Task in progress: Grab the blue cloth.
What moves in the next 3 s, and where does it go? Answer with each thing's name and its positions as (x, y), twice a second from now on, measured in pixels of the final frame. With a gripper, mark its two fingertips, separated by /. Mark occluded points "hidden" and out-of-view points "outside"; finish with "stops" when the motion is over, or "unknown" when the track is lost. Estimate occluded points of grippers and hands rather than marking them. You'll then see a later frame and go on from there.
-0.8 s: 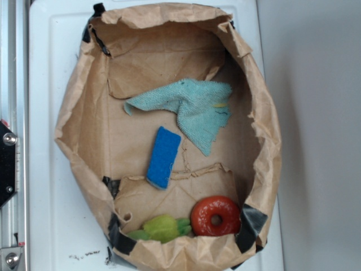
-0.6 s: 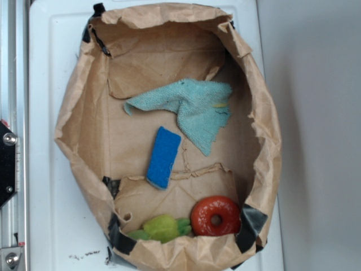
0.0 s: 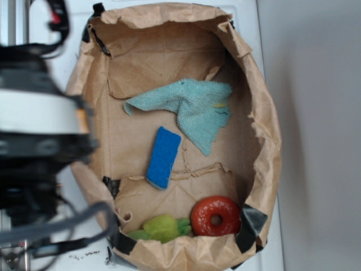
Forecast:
black robot gripper: (54, 99)/(48, 186) (143, 89)/(139, 167) (196, 88)/(189, 158) (205, 80)/(198, 143) (208, 80)/(202, 132) (205, 100)/(202, 119) (205, 107)/(203, 120)

